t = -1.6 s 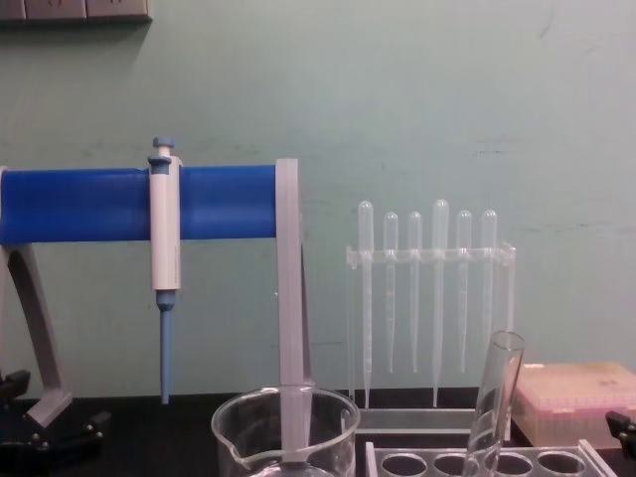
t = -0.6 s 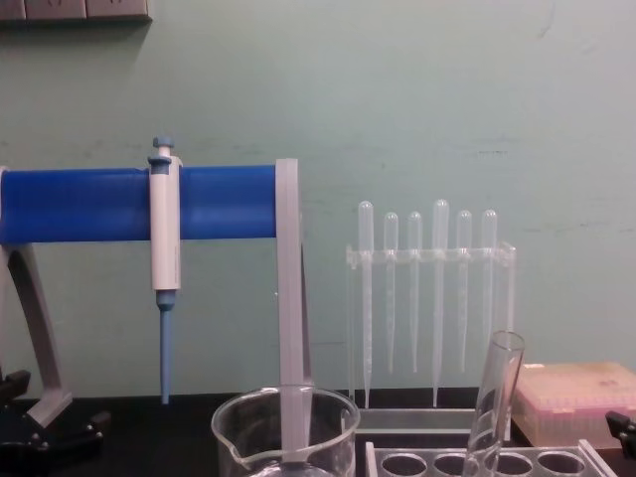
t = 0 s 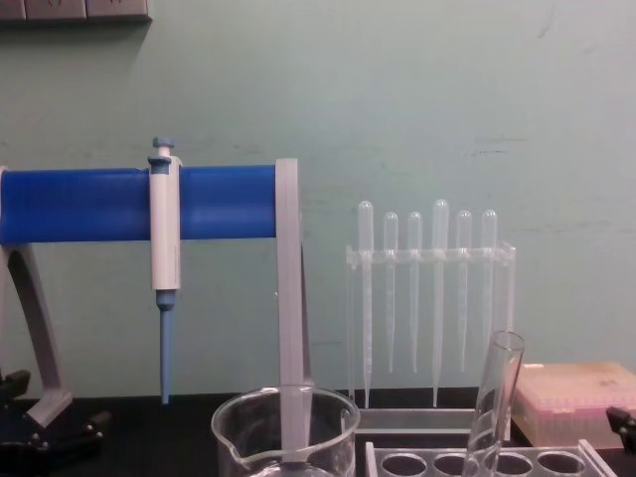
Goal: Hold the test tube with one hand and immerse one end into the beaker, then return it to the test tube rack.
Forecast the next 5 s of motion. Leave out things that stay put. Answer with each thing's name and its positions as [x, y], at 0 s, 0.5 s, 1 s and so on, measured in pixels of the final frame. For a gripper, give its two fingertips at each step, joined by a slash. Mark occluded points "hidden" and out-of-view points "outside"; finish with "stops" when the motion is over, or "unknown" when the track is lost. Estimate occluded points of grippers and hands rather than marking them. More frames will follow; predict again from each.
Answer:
glass test tube with liquid: [483, 454] [483, 454] [483, 454] [483, 454] [483, 454] [483, 454] [483, 454] [483, 454] [484, 447] [487, 414] [490, 381]
robot's right gripper: [618, 420]/outside [634, 352]/outside outside outside [531, 470]/[553, 390] [478, 449]/[511, 382] [450, 446]/[488, 384] [444, 440]/[483, 379] [450, 427]/[474, 389] [463, 413]/[472, 398] [463, 358]/[473, 344]

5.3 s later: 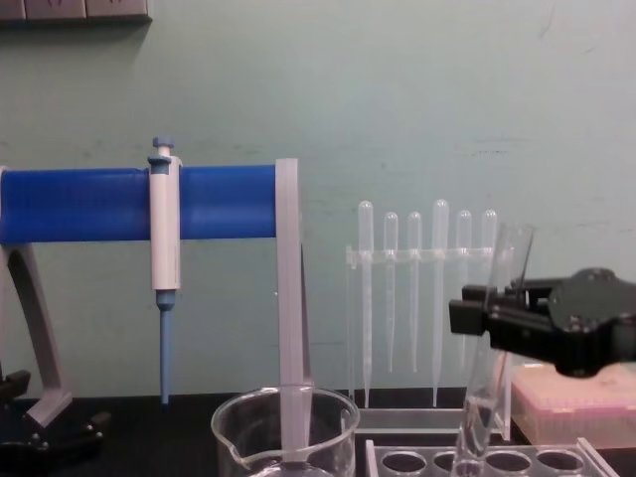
glass test tube with liquid: [489, 357] [485, 284] [486, 261] stops
robot's right gripper: [460, 319]/[469, 306] [454, 240]/[463, 231] [457, 219]/[467, 210] stops

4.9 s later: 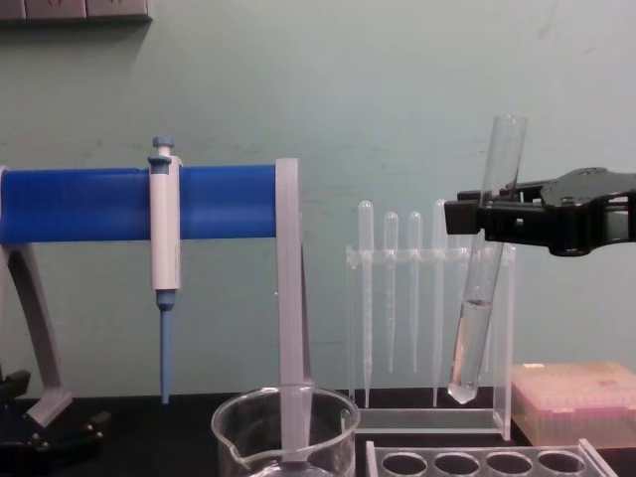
glass test tube with liquid: [486, 260] [486, 260] [462, 230] [372, 233] [326, 291] [318, 351] [317, 401] [318, 420] [314, 428] stops
robot's right gripper: [456, 220]/[466, 211] [456, 220]/[466, 211] [444, 197]/[453, 189] [340, 177]/[351, 169] [289, 246]/[300, 236] [278, 322]/[289, 309] [281, 370]/[293, 356] [284, 389]/[296, 374] [276, 398]/[288, 384] stops

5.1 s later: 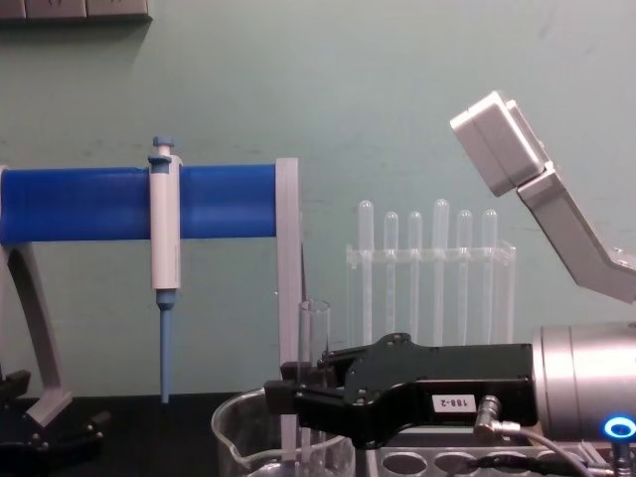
glass test tube with liquid: [312, 429] [312, 429] [312, 429] [312, 429] [312, 429] [312, 429] [312, 429] [312, 429] [312, 429] [312, 429] [311, 400]
robot's right gripper: [277, 397]/[289, 382] [277, 397]/[289, 382] [277, 397]/[288, 382] [277, 397]/[289, 382] [277, 397]/[289, 382] [277, 397]/[289, 382] [277, 397]/[288, 382] [277, 397]/[289, 382] [277, 397]/[289, 382] [277, 397]/[289, 382] [273, 374]/[285, 360]

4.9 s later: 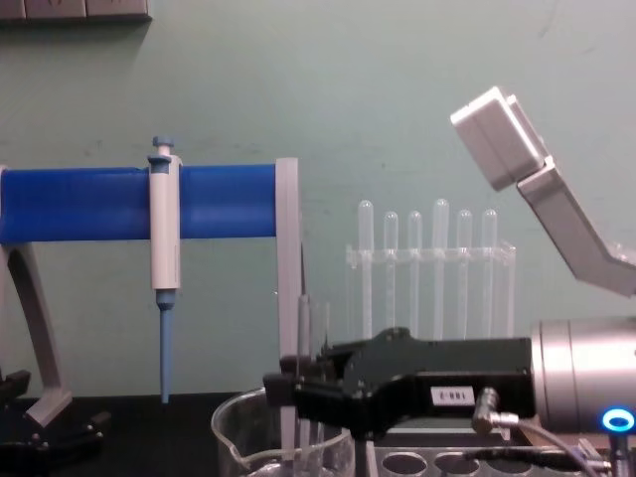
glass test tube with liquid: [311, 422] [313, 312] [387, 244] [480, 280] [501, 328] [490, 355] [488, 390] [487, 416] [486, 431] [485, 446] [486, 452]
robot's right gripper: [276, 391]/[288, 376] [275, 279]/[287, 268] [345, 193]/[355, 183] [461, 238]/[468, 226] [470, 289]/[478, 277] [460, 318]/[469, 305] [456, 358]/[464, 344] [454, 383]/[463, 368] [458, 400]/[466, 384] [458, 412]/[466, 395] [446, 423]/[468, 380]

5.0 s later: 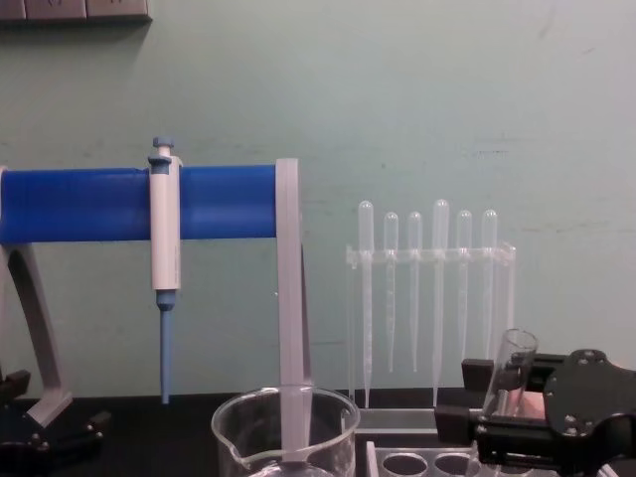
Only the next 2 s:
robot's right gripper: [446, 423]/[468, 380] [465, 295]/[509, 242] [565, 250]/outside [634, 337]/outside [629, 356]/outside

